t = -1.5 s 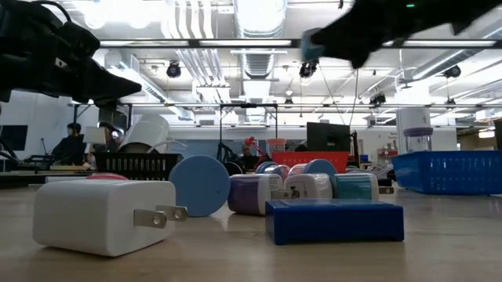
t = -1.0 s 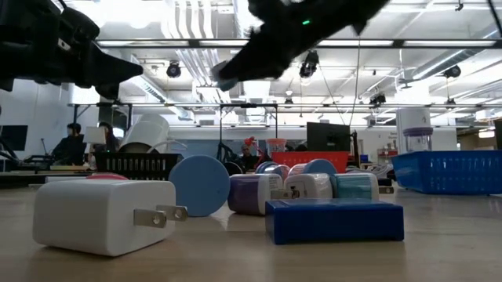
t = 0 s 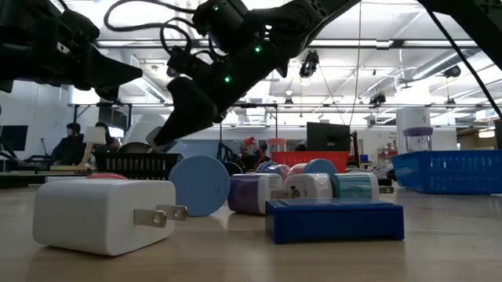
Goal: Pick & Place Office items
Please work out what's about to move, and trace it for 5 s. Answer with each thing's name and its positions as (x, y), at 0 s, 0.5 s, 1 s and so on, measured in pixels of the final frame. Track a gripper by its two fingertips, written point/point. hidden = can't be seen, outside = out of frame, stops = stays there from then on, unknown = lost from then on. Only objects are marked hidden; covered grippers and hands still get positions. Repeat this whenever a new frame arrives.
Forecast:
black plastic basket: (139, 168) (143, 166) (148, 163) (146, 167) stops
robot's left gripper: (142, 74)/(142, 74) (142, 74)/(142, 74) (142, 76)/(142, 76) (142, 78)/(142, 77) (141, 80)/(141, 80) (141, 85)/(140, 85) (140, 87)/(140, 87) (138, 76)/(138, 76) (137, 78)/(136, 77) (136, 82)/(136, 82) (137, 82)/(136, 81)
robot's right gripper: (160, 138)/(167, 136) (159, 140)/(166, 138) (157, 167)/(164, 163) (155, 164)/(164, 159) (159, 99)/(167, 102) outside outside (361, 8)/(361, 8) (376, 30)/(376, 30) (373, 37)/(373, 37) (370, 42)/(370, 42)

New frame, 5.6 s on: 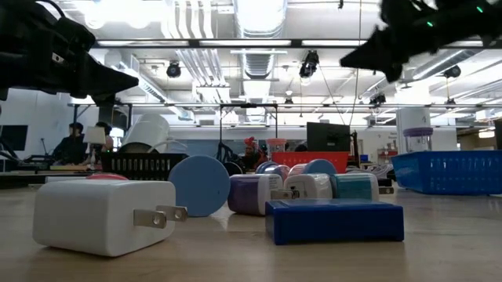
pink hourglass: (276, 159) (276, 159) (276, 159) (276, 159) (276, 159) (276, 159) (276, 159) (274, 144) (296, 96) (357, 69) (412, 97)
robot's left gripper: (138, 82)/(138, 82) (138, 83)/(137, 83) (138, 86)/(137, 86) (137, 89)/(137, 88) stops
robot's right gripper: (336, 63)/(337, 63) (301, 77)/(306, 79) (277, 110)/(284, 113) (268, 128)/(278, 130) (270, 138)/(280, 138) (272, 144)/(281, 143) (275, 148)/(281, 147) (274, 139)/(278, 140) (291, 69)/(295, 76) (371, 41)/(375, 52) (419, 83)/(422, 90)

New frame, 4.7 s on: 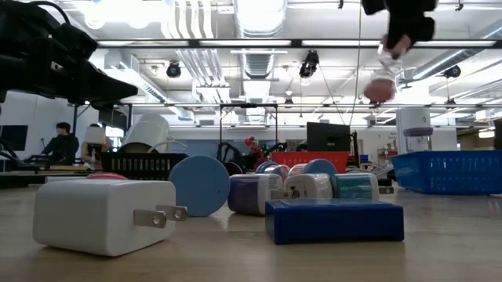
pink hourglass: (387, 70) (429, 116) (427, 134) (425, 141) (427, 153) (422, 155) stops
robot's right gripper: (394, 52)/(398, 63) (431, 99)/(433, 104) (428, 117)/(431, 120) (428, 124)/(432, 126) (426, 142)/(426, 141) (419, 139)/(419, 139) (418, 123)/(419, 127) (402, 92)/(405, 99) (349, 28)/(347, 33) (376, 38)/(376, 38) (384, 56)/(384, 56)

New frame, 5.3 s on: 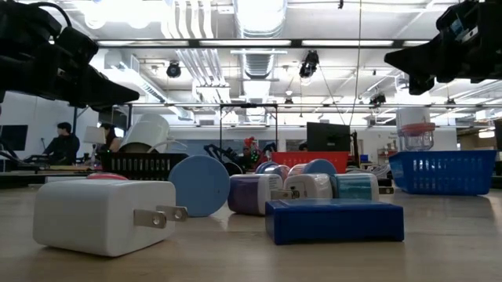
black tape roll: (231, 174) (231, 174) (231, 174) (231, 174) (231, 174) (231, 174) (231, 174) (233, 174) (235, 145) (218, 92) (183, 68)
robot's left gripper: (138, 97)/(138, 97) (147, 89)/(147, 89) (200, 76)/(199, 76) (244, 130)/(237, 133) (263, 158)/(247, 167) (259, 167)/(242, 175) (263, 183)/(245, 190) (256, 188)/(246, 191) (246, 162)/(238, 164) (213, 71)/(203, 67) (174, 36)/(167, 28)
robot's right gripper: (384, 59)/(384, 59) (384, 61)/(384, 61) (385, 60)/(385, 60) (385, 68)/(385, 68) (384, 71)/(384, 71) stops

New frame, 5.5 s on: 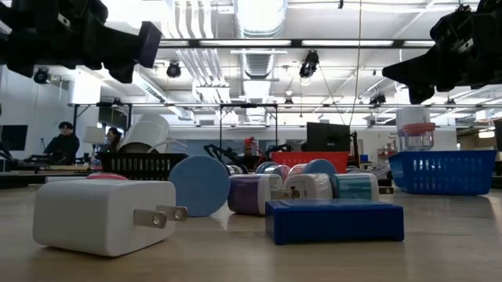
black tape roll: (147, 45) (150, 40) (153, 35) (178, 24) (238, 23) (292, 97) hidden hidden hidden hidden hidden
robot's left gripper: (153, 51)/(145, 44) (146, 56)/(138, 49) (146, 56)/(138, 49) (177, 16)/(172, 6) (245, 25)/(245, 17) (291, 109)/(294, 104) (306, 151)/(310, 150) (302, 167)/(306, 168) (302, 167)/(307, 168) (288, 101)/(290, 97) (224, 23)/(224, 23)

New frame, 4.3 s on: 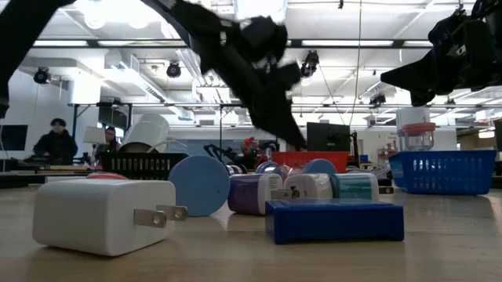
robot's left gripper: (299, 143)/(303, 142) (255, 38)/(255, 35) (184, 27)/(184, 27) (149, 36)/(149, 36) (142, 58)/(142, 58) (143, 69)/(143, 69) (143, 82)/(143, 81) (144, 55)/(144, 55) (139, 51)/(139, 51) (138, 83)/(138, 83) (126, 93)/(126, 93)
robot's right gripper: (380, 79)/(380, 79) (380, 80)/(379, 80) (378, 82)/(378, 82) (378, 83)/(378, 83) (378, 83)/(378, 83) (377, 81)/(377, 81) (376, 84)/(376, 84) (374, 91)/(374, 91) stops

